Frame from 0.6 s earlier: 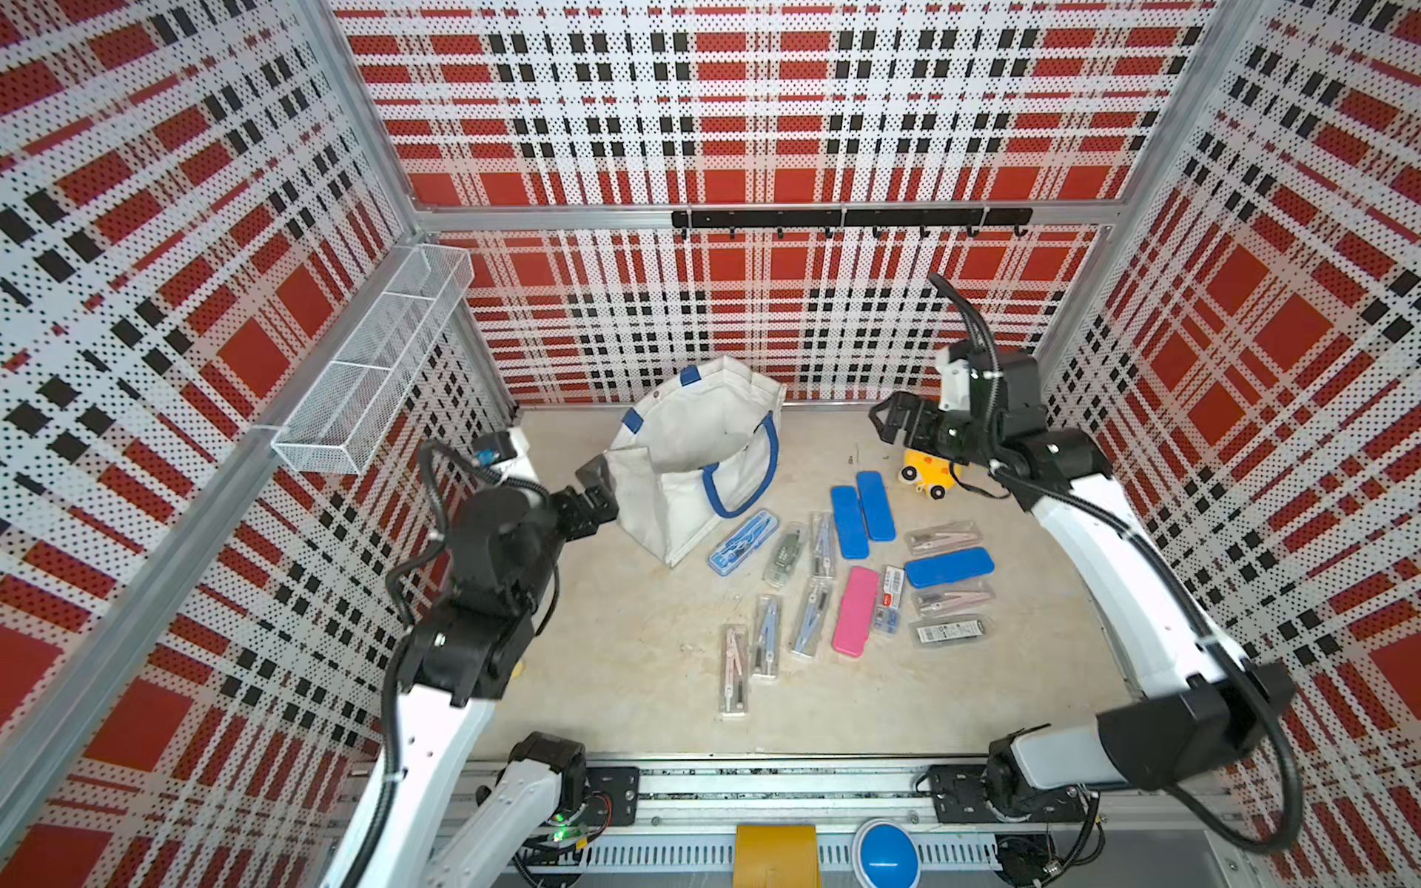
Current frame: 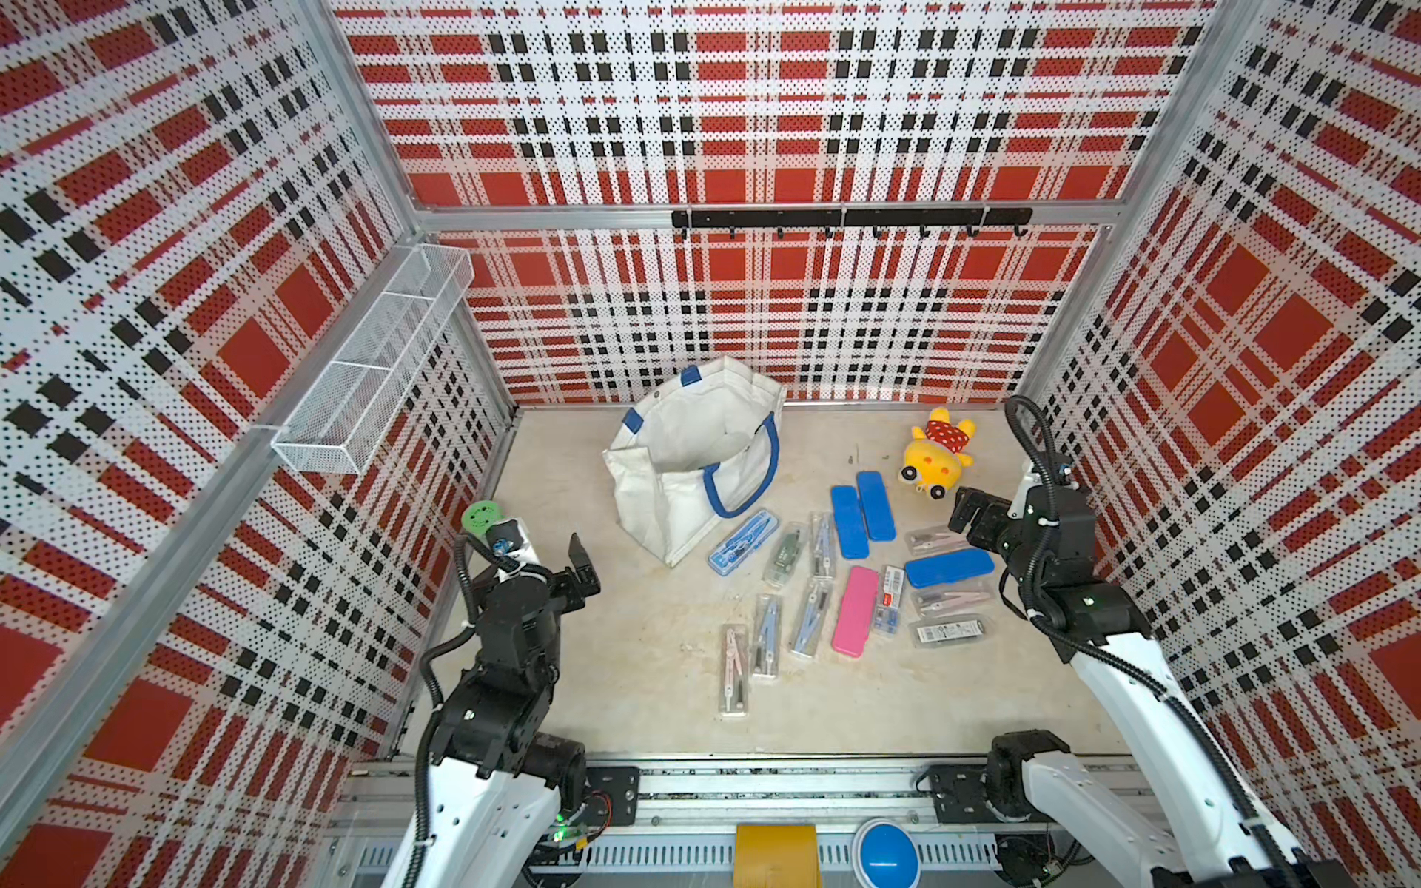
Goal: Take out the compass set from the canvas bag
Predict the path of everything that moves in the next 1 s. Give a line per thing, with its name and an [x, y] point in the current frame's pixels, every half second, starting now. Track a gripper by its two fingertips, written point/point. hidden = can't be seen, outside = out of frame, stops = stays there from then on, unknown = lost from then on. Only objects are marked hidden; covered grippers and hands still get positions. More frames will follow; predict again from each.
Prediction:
robot's left gripper: [506, 557]/[574, 538] [544, 570]/[603, 559] [561, 532]/[617, 526]
robot's right gripper: [960, 490]/[1019, 509] [956, 529]/[1015, 542] [931, 531]/[985, 535]

